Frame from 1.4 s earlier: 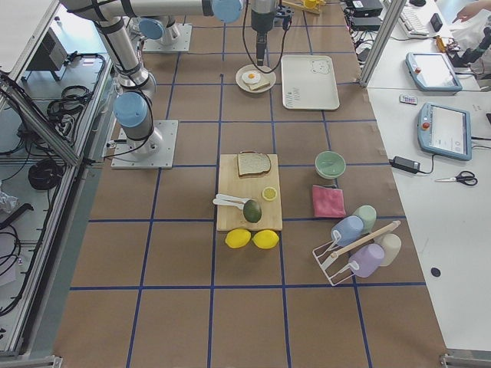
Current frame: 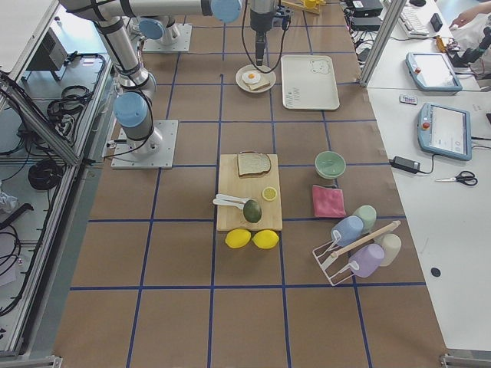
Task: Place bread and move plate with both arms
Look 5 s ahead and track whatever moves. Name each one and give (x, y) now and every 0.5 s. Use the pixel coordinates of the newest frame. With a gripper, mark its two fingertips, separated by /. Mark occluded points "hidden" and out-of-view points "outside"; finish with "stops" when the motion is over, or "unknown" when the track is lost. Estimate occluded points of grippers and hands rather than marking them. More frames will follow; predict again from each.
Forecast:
robot's right gripper: (261, 51)/(259, 66) (261, 51)/(259, 66) (261, 51)/(259, 66) (261, 51)/(259, 66) (260, 52)/(259, 67) (259, 54)/(257, 69) (260, 65)/(258, 80) (264, 86)/(261, 101) (265, 118)/(263, 131) (263, 138)/(261, 146) (262, 145)/(261, 153)

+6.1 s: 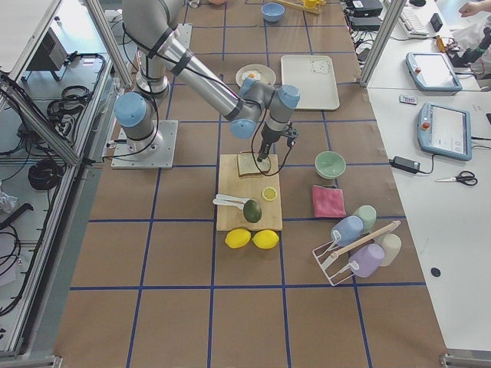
bread slice with brown crust: (254, 164) (254, 164) (255, 165) (254, 155) (254, 141) (254, 117) (255, 91) (255, 73) stops
robot's right gripper: (260, 154)/(258, 161) (259, 157)/(259, 159) (261, 156)/(260, 157) (261, 152)/(261, 153) (261, 133)/(260, 133) (265, 97)/(265, 98) (264, 72)/(263, 72) (263, 64)/(263, 64) (262, 63)/(261, 63) (262, 63)/(262, 63) (271, 59)/(264, 65)

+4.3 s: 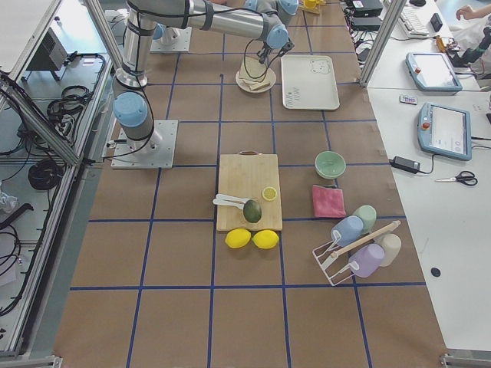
bread slice with brown crust: (253, 70) (255, 71) (256, 72) (258, 74) (258, 74) (258, 74) (258, 74) (258, 74) (259, 73) (260, 72) (267, 69)
round cream plate: (255, 79) (255, 79) (255, 79) (255, 79) (255, 79) (255, 79) (255, 79) (256, 79) (257, 78) (258, 77) (264, 74)
robot's left gripper: outside outside outside outside outside/(260, 5) (257, 28)/(257, 38) (256, 48)/(256, 56) (256, 55)/(257, 63) (256, 60)/(256, 65) stops
robot's right gripper: (261, 62)/(260, 63) (266, 62)/(264, 64) (275, 58)/(269, 66) (273, 55)/(269, 68) (270, 60)/(269, 72) (268, 57)/(268, 70) (266, 54)/(267, 68) (266, 53)/(266, 67) (260, 52)/(259, 66) stops

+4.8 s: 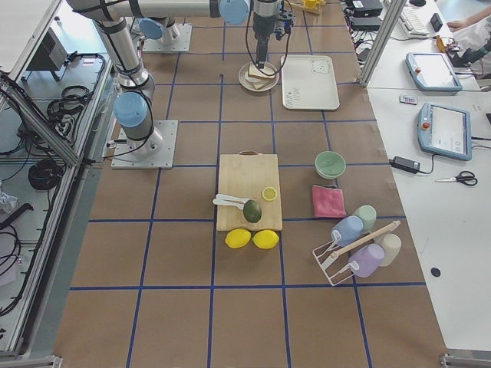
bread slice with brown crust: (261, 71) (279, 64) (296, 58) (309, 64) (309, 67) (308, 70) stops
round cream plate: (259, 77) (276, 70) (293, 63) (308, 70) (308, 73) (307, 76) stops
robot's left gripper: (257, 63)/(257, 63) (264, 58)/(264, 59) (287, 53)/(287, 53) (300, 58)/(300, 59) (299, 64)/(299, 64) (298, 60)/(300, 62) (288, 34)/(293, 38) (270, 3)/(275, 8) outside outside outside

